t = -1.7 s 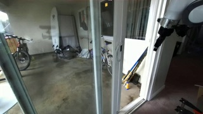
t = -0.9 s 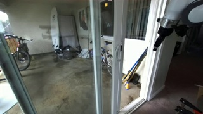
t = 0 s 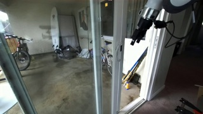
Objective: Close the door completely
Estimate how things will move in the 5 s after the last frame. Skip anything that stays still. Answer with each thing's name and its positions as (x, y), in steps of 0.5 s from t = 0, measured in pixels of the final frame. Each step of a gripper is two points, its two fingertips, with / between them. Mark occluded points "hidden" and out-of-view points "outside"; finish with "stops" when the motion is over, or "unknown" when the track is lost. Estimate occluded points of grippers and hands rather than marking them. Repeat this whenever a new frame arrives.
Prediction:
white-framed sliding glass door: (62, 57) (62, 57) (62, 57) (62, 57) (62, 57) (62, 57) (62, 57) (64, 57) (65, 57) (67, 56) (72, 56)
gripper: (137, 43)/(132, 45) (135, 37)/(128, 37) (131, 39)/(122, 39) (126, 40)/(117, 39) (126, 45)/(117, 44) (127, 48)/(118, 47) (128, 46)/(119, 46) (132, 44)/(124, 44) (136, 44)/(128, 43) (140, 43)/(132, 43) (144, 43)/(136, 42)

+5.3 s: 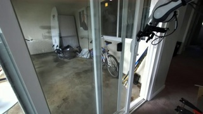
white-framed sliding glass door: (76, 55) (83, 55) (84, 54) (84, 54) (84, 54) (84, 54) (87, 54) (93, 54) (102, 54) (113, 54) (120, 54)
gripper: (146, 42)/(138, 41) (150, 41)/(142, 39) (150, 41)/(142, 40) (146, 42)/(137, 41) (147, 43)/(138, 42) (150, 42)/(141, 41) (150, 43)/(141, 42) (153, 44)/(144, 42) (156, 44)/(148, 42) (160, 43)/(152, 41) (164, 43)/(156, 40)

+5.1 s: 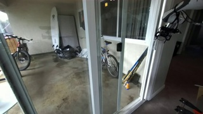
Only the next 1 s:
gripper: (164, 43)/(156, 40) (161, 49)/(152, 48) (159, 55)/(151, 54)

